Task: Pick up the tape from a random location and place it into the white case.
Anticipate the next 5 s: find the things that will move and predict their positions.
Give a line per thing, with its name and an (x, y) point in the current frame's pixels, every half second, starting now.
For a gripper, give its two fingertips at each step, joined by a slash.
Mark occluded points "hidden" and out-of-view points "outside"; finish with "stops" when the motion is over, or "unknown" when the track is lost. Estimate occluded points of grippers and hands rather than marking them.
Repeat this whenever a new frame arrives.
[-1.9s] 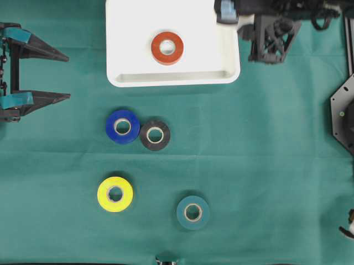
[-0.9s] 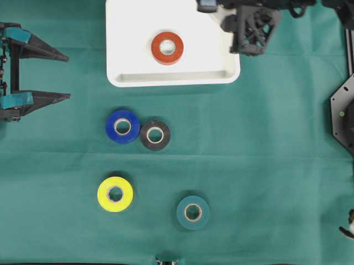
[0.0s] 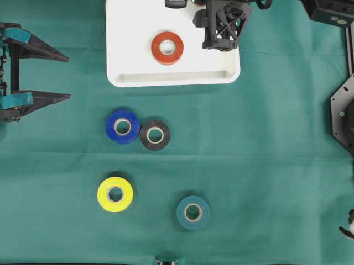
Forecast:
white tape roll: (198, 3) (199, 8) (201, 24) (202, 37) (203, 38) (203, 39) (203, 39) (203, 39) hidden hidden hidden
right gripper: (194, 0)/(194, 1) (195, 0)/(195, 4) (198, 13)/(198, 20) (200, 24)/(200, 33) (200, 24)/(200, 33) (200, 25)/(200, 34) (200, 9)/(200, 32) (207, 1)/(207, 9) (204, 15)/(205, 28) (198, 34)/(199, 63) (203, 47)/(204, 83)

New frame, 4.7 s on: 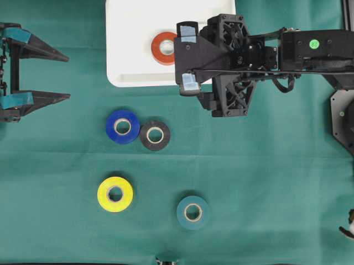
left gripper: (69, 59)/(70, 96) (69, 59)/(70, 96) (69, 59)/(70, 96) (69, 59)/(70, 96) (70, 74)/(68, 111) (68, 113)/(57, 151) (67, 132)/(52, 169) (83, 139)/(69, 176) (119, 157)/(104, 195) (127, 160)/(112, 199) (127, 161)/(112, 200)
right gripper: (195, 43)/(196, 79) (210, 52)/(210, 87) (224, 61)/(224, 95) (238, 70)/(237, 104) (237, 70)/(237, 104) (236, 69)/(235, 104) stops

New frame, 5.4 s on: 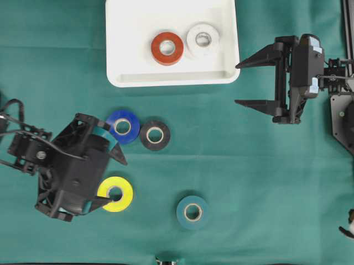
left gripper: (127, 164)/(112, 200) (125, 164)/(111, 201) (123, 165)/(109, 201) (128, 166)/(114, 201) (130, 167)/(117, 200) (129, 166)/(117, 196) (127, 165)/(116, 194) (123, 173)/(118, 186) (122, 175)/(119, 184) (124, 174)/(121, 183) (123, 177)/(119, 187)

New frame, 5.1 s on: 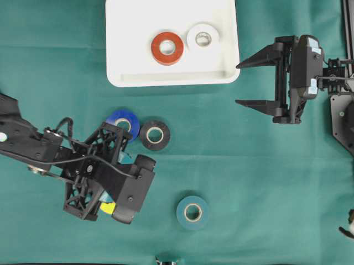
yellow tape roll: (116, 194) (115, 199) (114, 199) (113, 198) (112, 198) (128, 177) (146, 101) (142, 61) (138, 38) (136, 39) (136, 39)
left gripper: (123, 177)/(119, 188) (122, 180)/(118, 192) (121, 180)/(117, 192) (121, 180)/(116, 191) (121, 179)/(116, 191) (132, 157)/(129, 169) (146, 83)/(145, 94) (141, 42)/(142, 53) (137, 18)/(139, 30) (134, 19)/(137, 31) (134, 19)/(137, 31)

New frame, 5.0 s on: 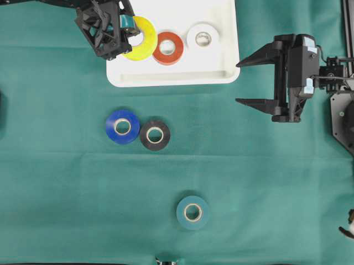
yellow tape roll: (136, 39) (136, 47) (138, 54) stops
left gripper: (134, 19)/(137, 31) (135, 31)/(138, 41) (137, 39)/(140, 48) (137, 39)/(139, 49) (133, 30)/(142, 56) (131, 24)/(140, 53) (127, 9)/(135, 42) (132, 26)/(137, 62) (141, 57)/(143, 96) (131, 60)/(133, 99) (112, 57)/(113, 94)
right gripper: (236, 65)/(235, 100) (236, 66)/(235, 100) (236, 65)/(235, 100) (236, 65)/(235, 100) (236, 65)/(235, 100) (236, 65)/(235, 100) (235, 65)/(235, 99) (234, 64)/(234, 98) (234, 64)/(233, 98) (237, 62)/(236, 97) (244, 56)/(242, 92)

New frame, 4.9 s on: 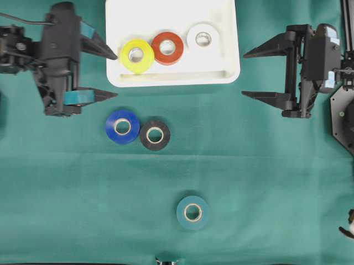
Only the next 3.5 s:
left gripper: (117, 57)/(118, 94) (94, 53)/(95, 91) (85, 54)/(86, 94) (81, 55)/(81, 95) (81, 56)/(82, 96) (78, 55)/(78, 95) stops
right gripper: (243, 56)/(241, 93) (248, 52)/(246, 90) (249, 52)/(247, 90) (249, 52)/(247, 89) (248, 51)/(246, 89) (248, 50)/(246, 88) (249, 49)/(246, 88) (256, 45)/(253, 85)

